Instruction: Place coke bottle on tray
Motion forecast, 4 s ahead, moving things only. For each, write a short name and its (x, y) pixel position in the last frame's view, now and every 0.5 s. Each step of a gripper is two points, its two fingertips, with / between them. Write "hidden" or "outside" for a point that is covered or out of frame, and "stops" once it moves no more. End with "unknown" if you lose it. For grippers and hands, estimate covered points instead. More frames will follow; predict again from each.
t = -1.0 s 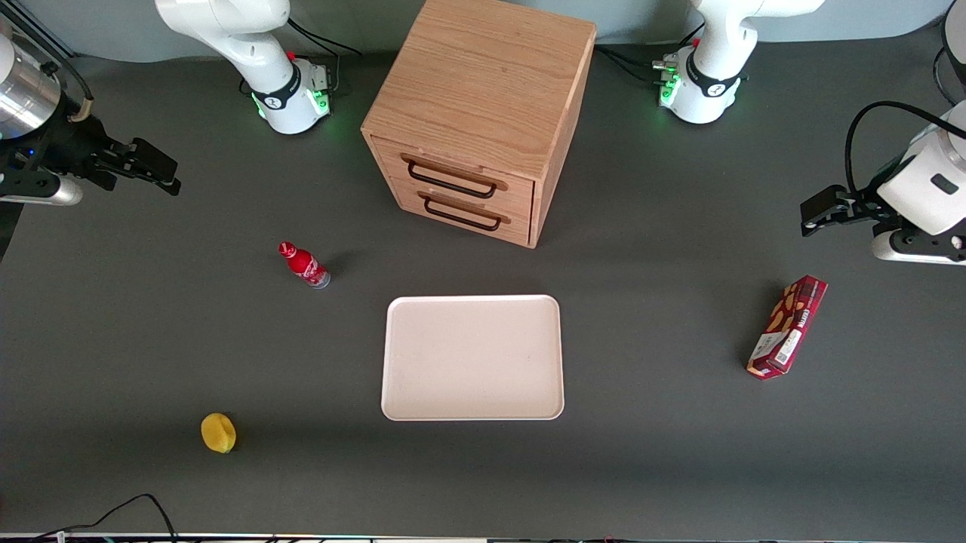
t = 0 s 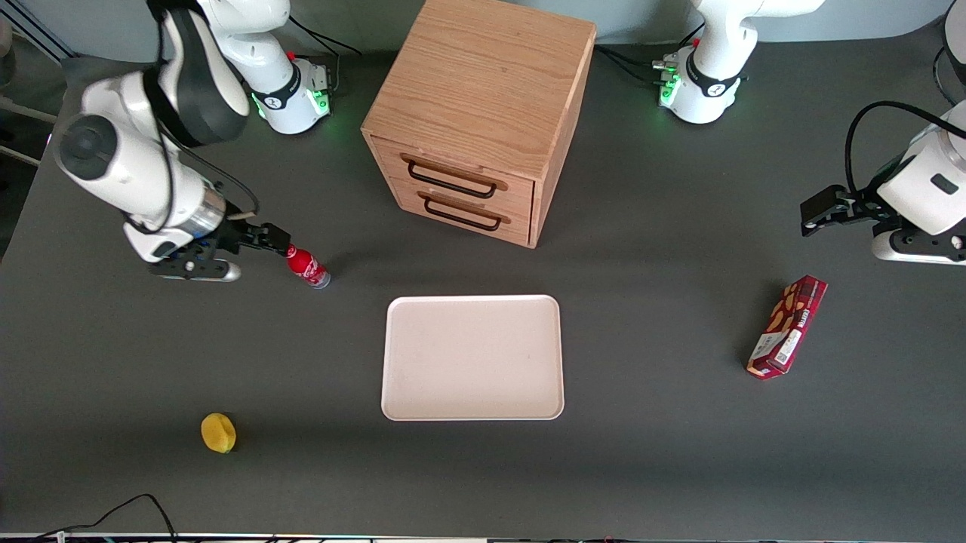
red coke bottle: (305, 265) (305, 265) (305, 265) (296, 262) (272, 261) (326, 323) (390, 387) (394, 384) (399, 381)
gripper: (241, 250)/(286, 252) (272, 257)/(313, 259) (282, 251)/(307, 252) (286, 252)/(300, 252) (226, 228)/(244, 228) (306, 314)/(324, 317) (372, 371)/(387, 377) (376, 367)/(404, 379) (239, 272)/(299, 282)

